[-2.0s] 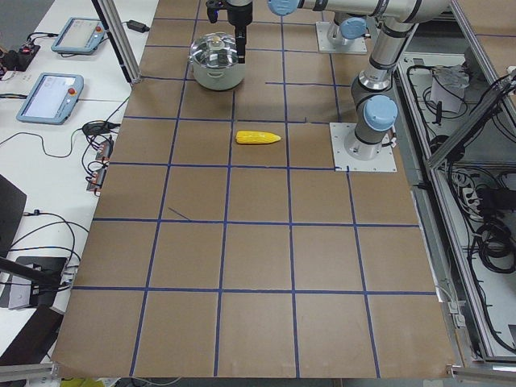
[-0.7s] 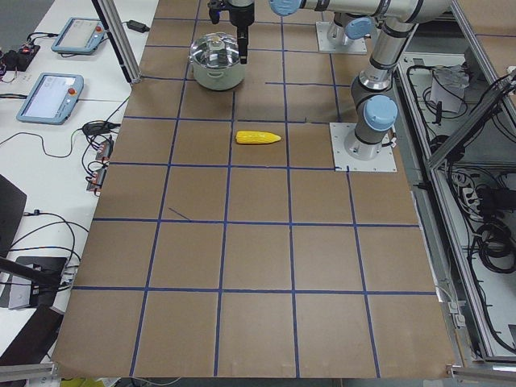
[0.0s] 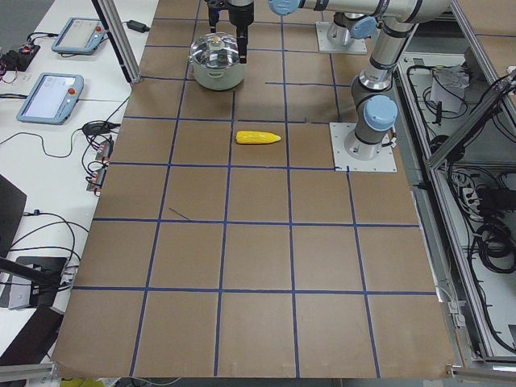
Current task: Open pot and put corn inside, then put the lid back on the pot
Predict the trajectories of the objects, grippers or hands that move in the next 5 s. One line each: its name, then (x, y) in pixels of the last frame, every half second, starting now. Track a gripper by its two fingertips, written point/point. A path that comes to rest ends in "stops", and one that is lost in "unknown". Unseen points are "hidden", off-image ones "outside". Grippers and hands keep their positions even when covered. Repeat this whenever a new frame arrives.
robot's left gripper: (243, 64)/(244, 48) (244, 63)/(244, 47) (244, 63)/(245, 47) (244, 64)/(244, 47) (245, 64)/(245, 48) (245, 64)/(245, 48) (245, 64)/(245, 47) (246, 75)/(248, 58) (247, 119)/(248, 102) (251, 138)/(252, 122) (251, 144)/(252, 131)
robot's right gripper: (215, 33)/(216, 22) (212, 42)/(213, 30) (213, 46)/(213, 34) (214, 48)/(214, 36) (215, 48)/(215, 39) (216, 48)/(216, 41) (212, 31)/(212, 24) outside outside outside outside

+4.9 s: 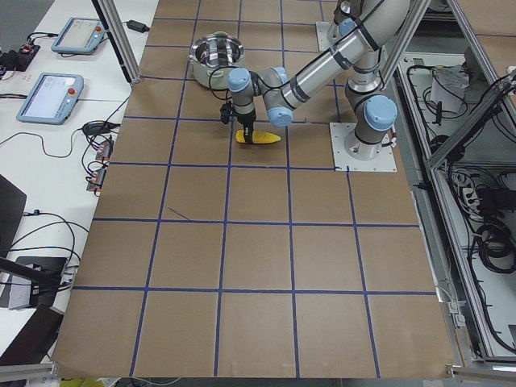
yellow corn cob: (257, 138) (246, 117) (236, 96) (227, 76) (218, 56) (216, 51) (217, 54) stops
robot's left gripper: (251, 144)/(252, 130) (248, 136)/(248, 131) (230, 101)/(231, 96) (216, 60)/(217, 56) (211, 50)/(212, 46) (208, 56)/(210, 50) (204, 56)/(209, 43) (206, 66)/(211, 51) (237, 73)/(238, 56) (250, 61)/(249, 45) (249, 62)/(250, 46)
robot's right gripper: outside outside outside outside outside outside outside outside outside outside (230, 16)/(231, 9)

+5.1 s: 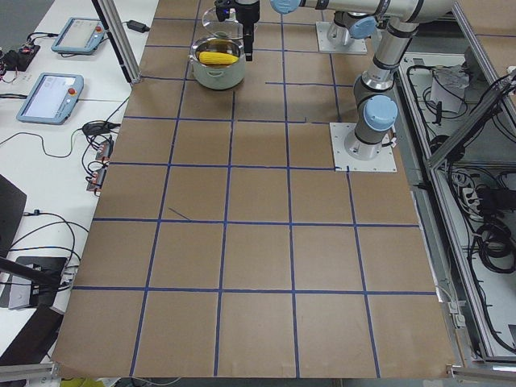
glass pot lid: (227, 23) (221, 34) (219, 40) (217, 47) stops
robot's right gripper: (228, 19)/(229, 12) (222, 32)/(223, 26) (220, 41)/(221, 34) (217, 46)/(218, 39) (216, 49)/(217, 42) (215, 49)/(216, 42) (215, 49)/(216, 41) (211, 43)/(213, 30) (204, 16)/(206, 3) outside outside

